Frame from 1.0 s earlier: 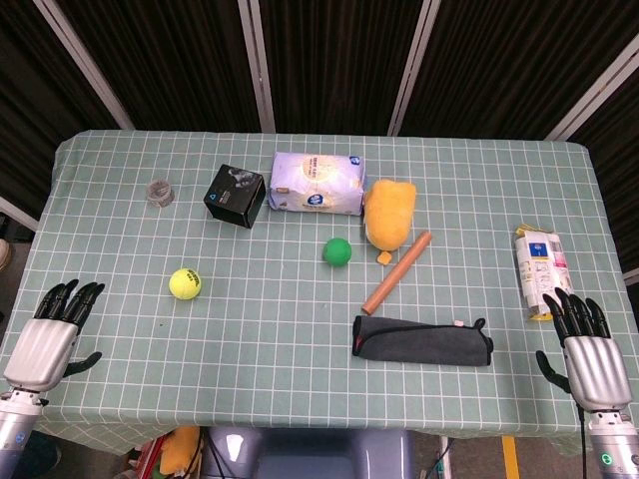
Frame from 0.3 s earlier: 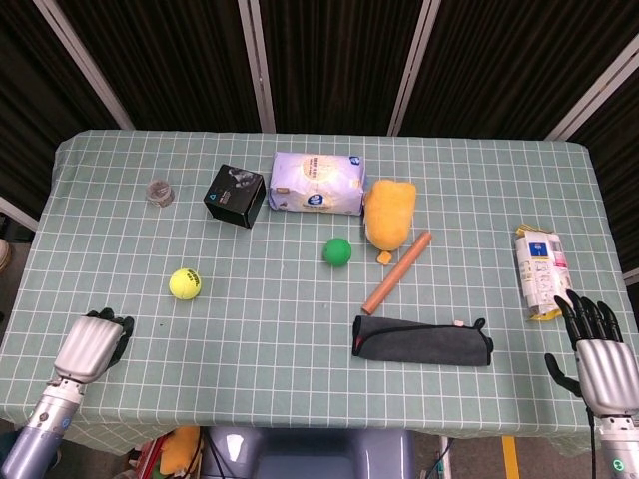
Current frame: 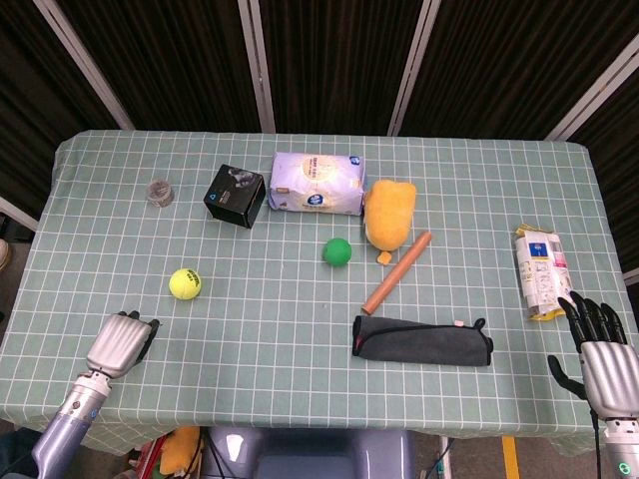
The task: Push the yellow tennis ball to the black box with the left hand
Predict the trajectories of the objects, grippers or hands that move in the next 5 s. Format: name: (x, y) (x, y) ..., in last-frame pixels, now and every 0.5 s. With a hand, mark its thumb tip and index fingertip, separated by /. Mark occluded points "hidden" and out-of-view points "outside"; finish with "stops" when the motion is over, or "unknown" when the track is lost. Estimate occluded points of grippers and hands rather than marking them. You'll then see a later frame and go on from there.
yellow tennis ball: (185, 283) (185, 283) (185, 283) (191, 273) (201, 255) (206, 251) (214, 243) (225, 233) (236, 225) (243, 212) (242, 201)
left robot hand: (153, 323)/(151, 326) (168, 318)/(162, 322) (187, 304)/(184, 307) (191, 299)/(192, 297) (198, 297)/(205, 288) (196, 290)/(203, 280) (207, 282)/(214, 270) (220, 275)/(230, 259) (228, 269)/(239, 248) (233, 262)/(246, 236) (231, 258)/(245, 228)
right robot hand: (551, 356)/(559, 298) (553, 356)/(562, 298) (557, 356)/(567, 297) (560, 357)/(570, 298) (564, 359)/(577, 299) (568, 359)/(582, 299) (570, 358)/(584, 298) (572, 357)/(586, 297) stops

